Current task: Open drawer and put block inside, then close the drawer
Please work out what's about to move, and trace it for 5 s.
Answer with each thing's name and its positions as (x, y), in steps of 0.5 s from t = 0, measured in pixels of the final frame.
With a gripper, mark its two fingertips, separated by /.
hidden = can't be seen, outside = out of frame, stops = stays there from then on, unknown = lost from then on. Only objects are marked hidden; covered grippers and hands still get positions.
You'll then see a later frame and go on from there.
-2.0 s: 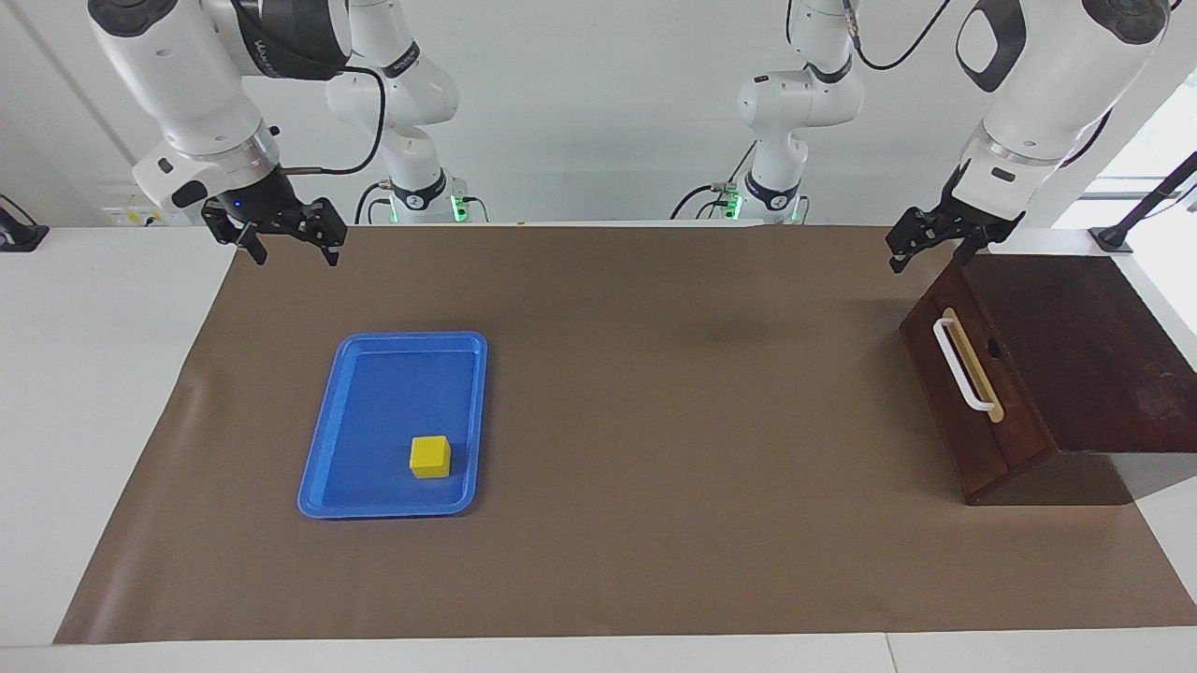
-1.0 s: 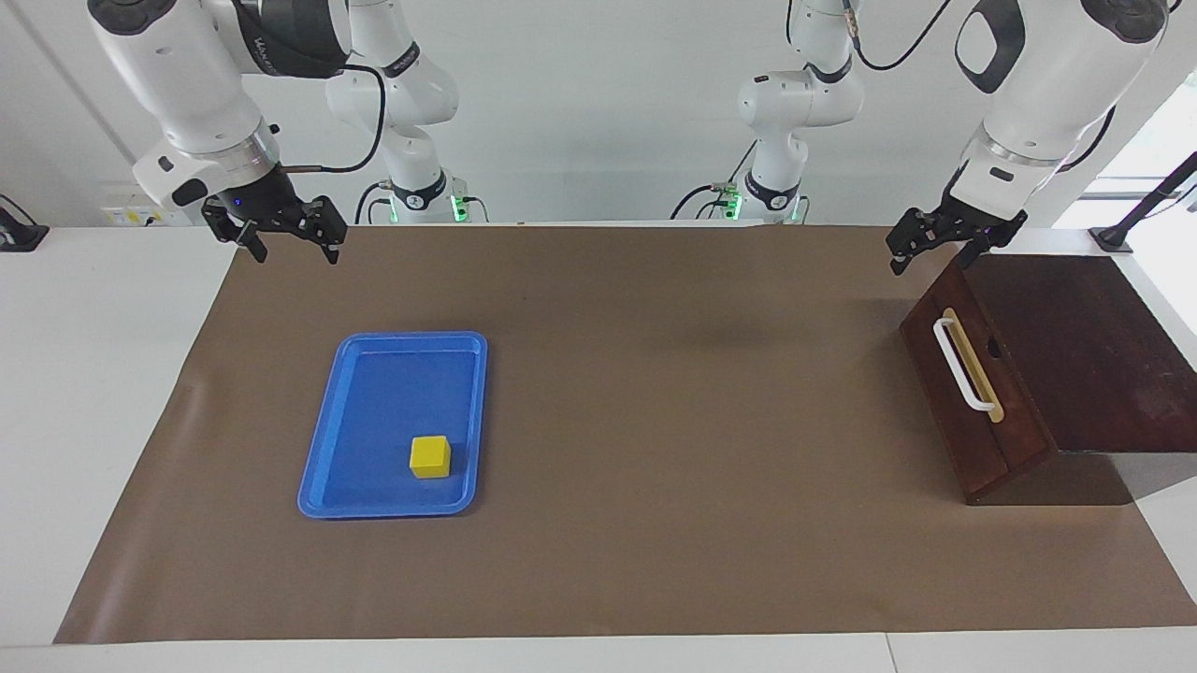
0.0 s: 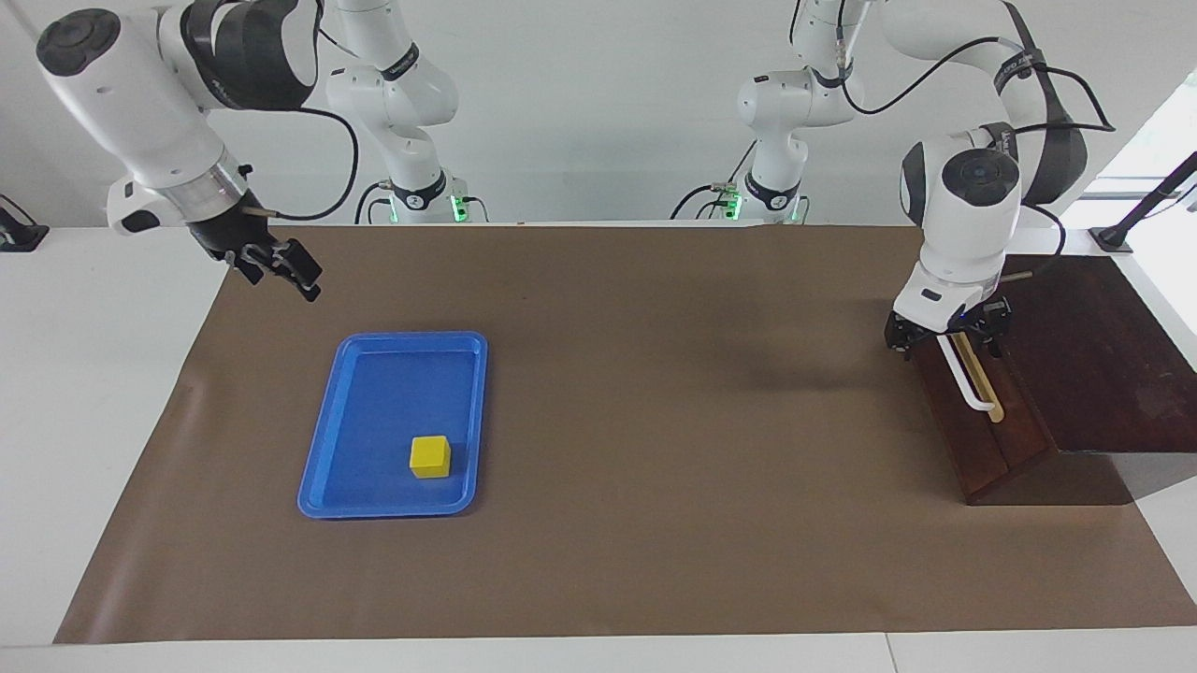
wooden drawer with white handle: (1030, 372) (1030, 372) (1028, 372) (1011, 372) (975, 372) (955, 372) stops
robot's left gripper: (909, 364)/(973, 357) (908, 377)/(970, 371) (904, 383)/(966, 379) (884, 392)/(944, 386) (842, 395)/(901, 388) (814, 394)/(872, 388) (815, 391)/(872, 384) (824, 374)/(883, 364) (843, 335)/(898, 316) (839, 335)/(872, 300) (838, 335)/(857, 292)
robot's right gripper: (266, 292)/(313, 314) (315, 360)/(327, 404) (368, 406)/(366, 456) (391, 421)/(384, 471) (398, 426)/(390, 475) (404, 432)/(397, 481) (410, 434)/(402, 483) (425, 440)/(417, 488) (428, 441)/(420, 489) (429, 450)/(422, 484) (429, 452)/(425, 480)

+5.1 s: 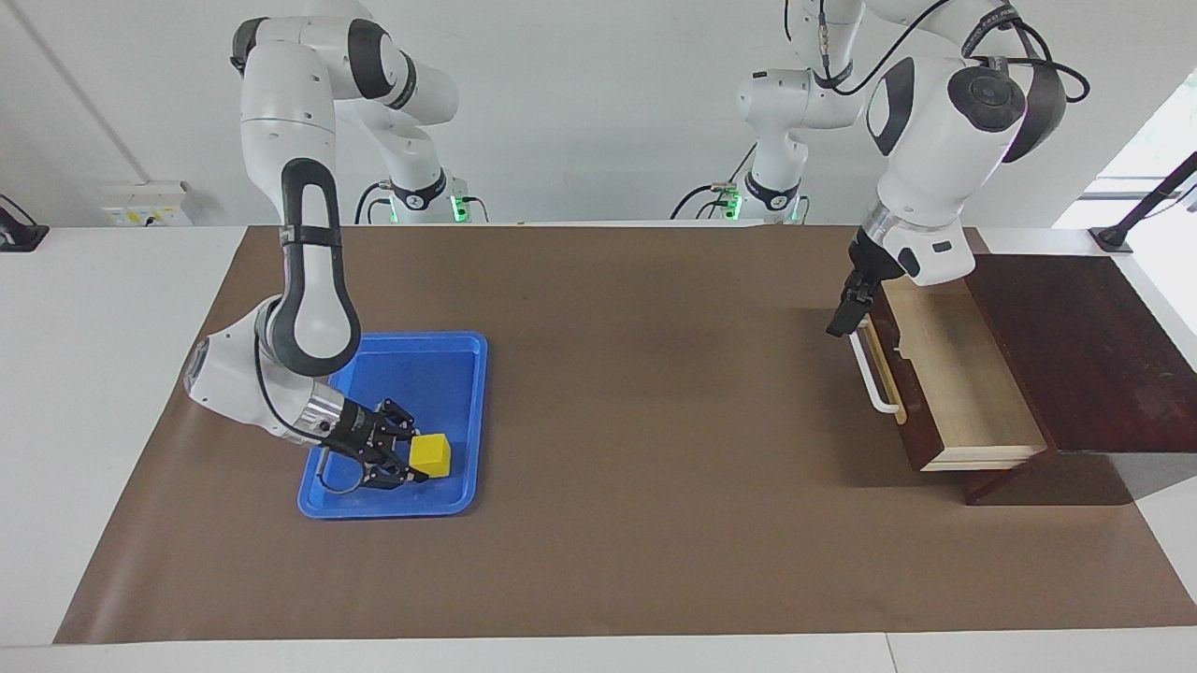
yellow block: (430, 456) (461, 436) (558, 402) (635, 383) (655, 379) (660, 377) (663, 374) (660, 374) (660, 374) (660, 375) (675, 374)
robot's left gripper: (836, 334)/(852, 290) (850, 340)/(842, 291) (831, 349)/(808, 300) (757, 382)/(731, 331) (698, 379)/(677, 329) (688, 398)/(668, 348) (684, 400)/(667, 355) (674, 393)/(664, 364) stops
robot's right gripper: (428, 449)/(425, 477) (454, 431)/(454, 462) (548, 399)/(553, 430) (643, 374)/(648, 404) (643, 376)/(646, 406) (657, 366)/(661, 396) (654, 367)/(659, 397) (651, 369)/(656, 398) (651, 369)/(656, 398) (648, 368)/(653, 401) (613, 370)/(614, 413)

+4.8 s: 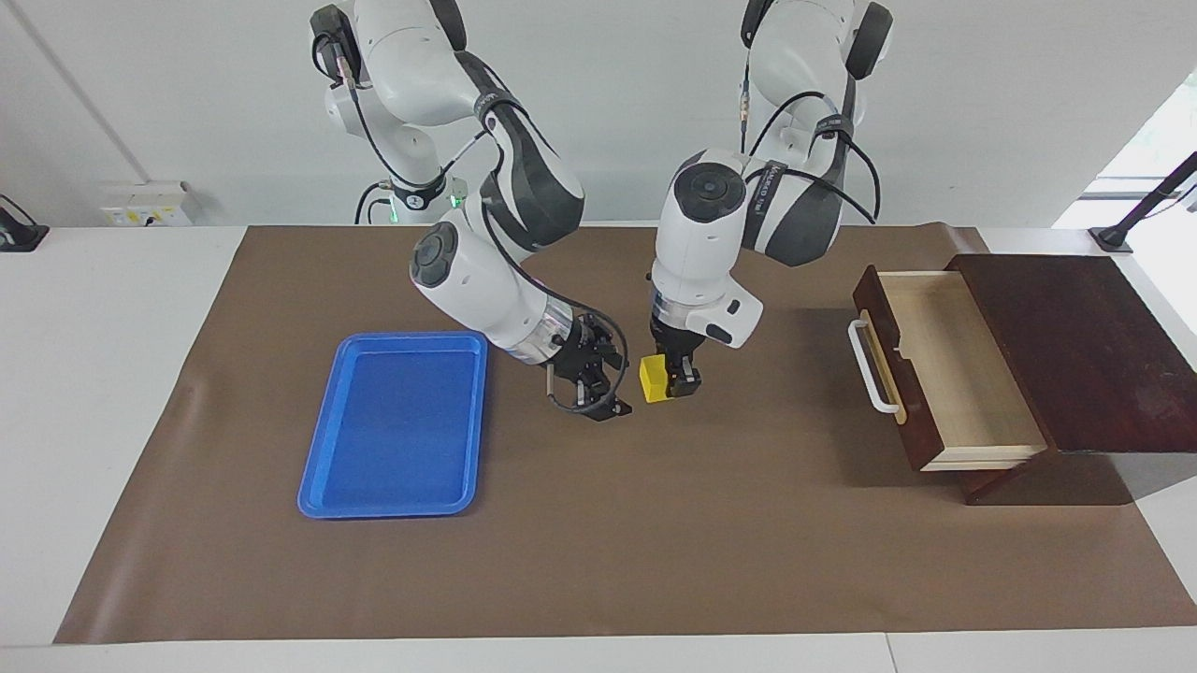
yellow block: (658, 378) (711, 367) (773, 352) (920, 335) (933, 339) (930, 340) (930, 342) (930, 342) (931, 342) (970, 342) hidden
wooden drawer with white handle: (950, 372) (950, 372) (950, 372) (950, 372) (950, 372) (950, 372) (950, 372) (950, 372) (950, 372) (987, 372) (1019, 372)
robot's left gripper: (673, 395)/(663, 366) (724, 386)/(712, 356) (871, 356)/(855, 323) (972, 353)/(954, 323) (949, 356)/(934, 328) (946, 357)/(932, 331) (957, 362)/(933, 316) (877, 363)/(864, 315) (890, 381)/(875, 334) (935, 379)/(914, 333) (982, 372)/(957, 327)
robot's right gripper: (623, 369)/(625, 411) (550, 367)/(555, 408) (389, 323)/(418, 350) (306, 280)/(359, 283) (275, 275)/(339, 272) (270, 275)/(335, 274) (260, 278)/(327, 278) stops

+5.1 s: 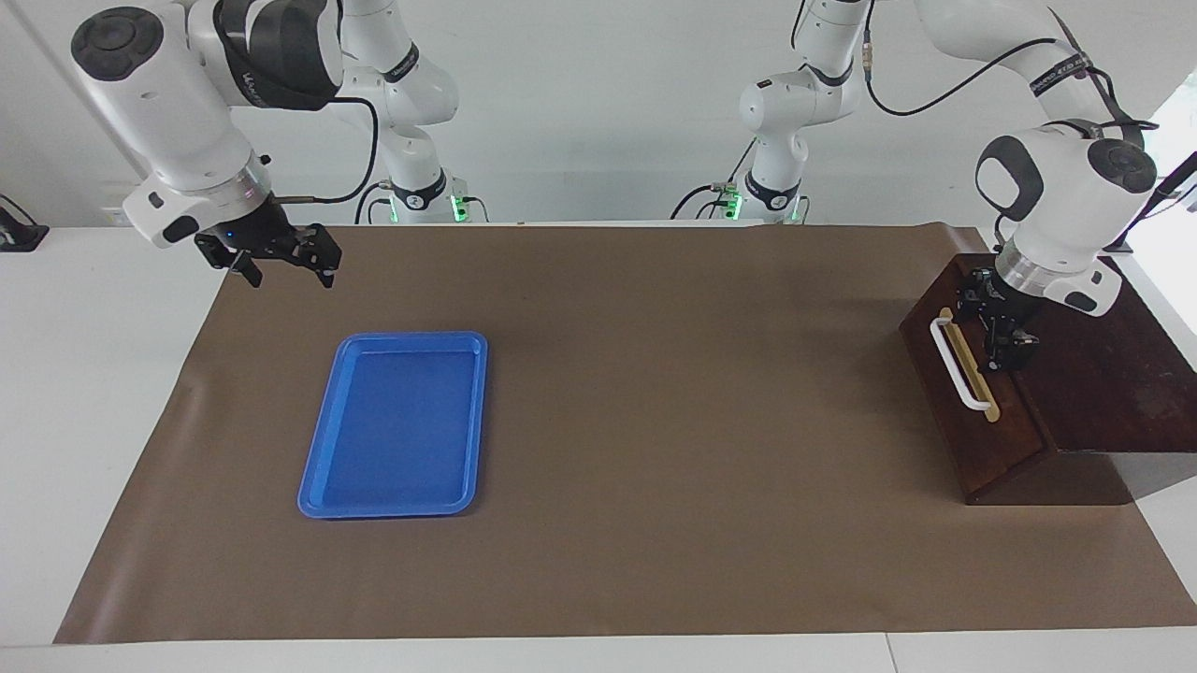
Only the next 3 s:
robot's left gripper: (986, 371)/(961, 326) (989, 369)/(966, 324) (944, 324)/(944, 278) (909, 282)/(943, 250) (880, 271)/(933, 259) (890, 265)/(947, 258) (893, 270)/(951, 263)

